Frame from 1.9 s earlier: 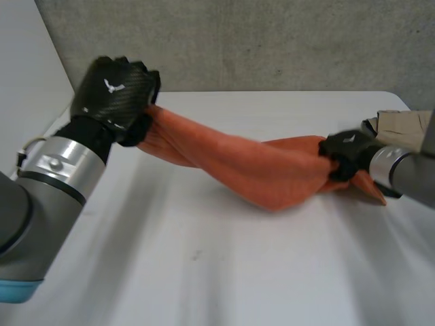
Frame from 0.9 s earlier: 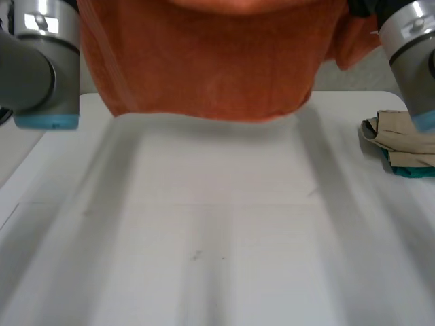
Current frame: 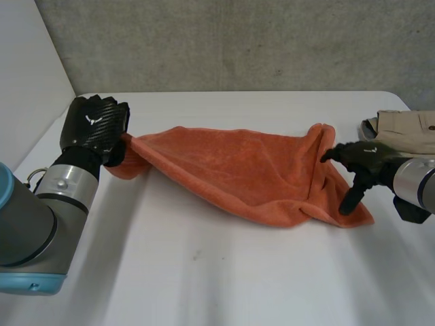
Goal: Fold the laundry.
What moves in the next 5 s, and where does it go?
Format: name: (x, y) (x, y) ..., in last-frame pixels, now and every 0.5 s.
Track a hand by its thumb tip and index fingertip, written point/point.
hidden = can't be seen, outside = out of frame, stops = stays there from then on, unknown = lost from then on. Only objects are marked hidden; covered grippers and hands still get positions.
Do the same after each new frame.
orange towel: (248, 174) (242, 173) (237, 173) (231, 173) (236, 181) (241, 189) (244, 193) (238, 181) (232, 169) (228, 180) (220, 181)
left robot hand: (122, 145)/(125, 132) (121, 145)/(124, 132) (120, 144)/(122, 132) (119, 144)/(121, 132) (118, 150)/(121, 138) (117, 157)/(122, 143) (115, 165)/(122, 151) (108, 184)/(118, 165) (101, 202)/(115, 179) (93, 209)/(111, 183) (103, 176)/(113, 157)
right robot hand: (344, 211)/(322, 160) (331, 216)/(315, 170) (319, 220)/(307, 179) (307, 224)/(300, 188) (327, 208)/(316, 179) (347, 192)/(332, 171) (363, 182)/(343, 165) (360, 193)/(338, 172) (357, 204)/(332, 179) (374, 225)/(339, 180) (332, 238)/(308, 185)

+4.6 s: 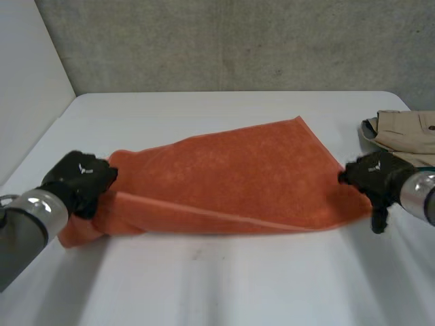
orange towel: (228, 183) (217, 181) (216, 178) (213, 174) (219, 181) (220, 182) (221, 184) (220, 183) (229, 195) (239, 207) (233, 190)
left robot hand: (92, 210)/(110, 183) (105, 168)/(114, 151) (101, 168)/(109, 152) (90, 170)/(97, 154) (90, 184)/(98, 168) (93, 183)/(101, 167) (92, 184)/(100, 168) (94, 185)/(102, 169) (95, 210)/(105, 192) (96, 219)/(109, 199) (107, 173)/(119, 145)
right robot hand: (378, 230)/(341, 179) (321, 240)/(300, 186) (311, 230)/(298, 195) (331, 202)/(322, 186) (378, 205)/(371, 196) (373, 226)/(361, 196) (366, 238)/(349, 204) (361, 221)/(348, 197) (388, 224)/(376, 210) (411, 226)/(396, 211) (374, 182)/(358, 158)

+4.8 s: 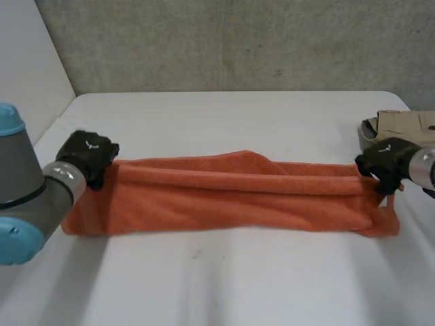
orange towel: (231, 196) (236, 182) (238, 178) (237, 177) (292, 189) (273, 185) (248, 189) (243, 190) (237, 192) (230, 195) (228, 196)
left robot hand: (99, 183)/(111, 160) (118, 157)/(130, 122) (125, 163)/(139, 108) (129, 188)/(142, 128) (128, 192)/(139, 131) (117, 178)/(127, 114) (145, 170)/(161, 105) (183, 189)/(199, 134) (174, 187)/(187, 129) (153, 179)/(163, 113) (185, 177)/(203, 110)
right robot hand: (379, 190)/(364, 174) (366, 169)/(349, 134) (367, 178)/(351, 129) (370, 194)/(362, 172) outside (253, 140)/(226, 112) (248, 186)/(222, 137) (298, 220)/(281, 181) (277, 224)/(257, 182) (236, 223)/(207, 171) (266, 195)/(249, 136)

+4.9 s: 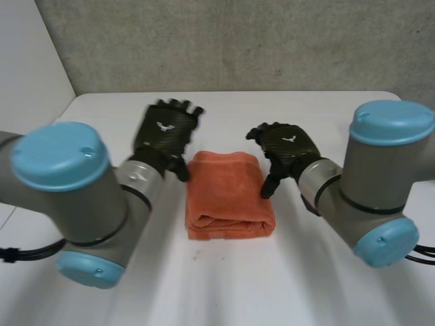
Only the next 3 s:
orange towel: (228, 196) (227, 196) (226, 196) (226, 196) (238, 184) (303, 131) (368, 77)
left robot hand: (184, 177)/(200, 110) (188, 178)/(211, 110) (198, 169)/(232, 96) (204, 171)/(247, 93) (203, 172)/(245, 95) (203, 174)/(246, 96) (203, 176)/(246, 98)
right robot hand: (265, 195)/(248, 137) (271, 194)/(253, 134) (262, 213)/(240, 152) (236, 240)/(212, 186) (247, 219)/(225, 168) (314, 146)/(299, 105) (381, 72)/(374, 41)

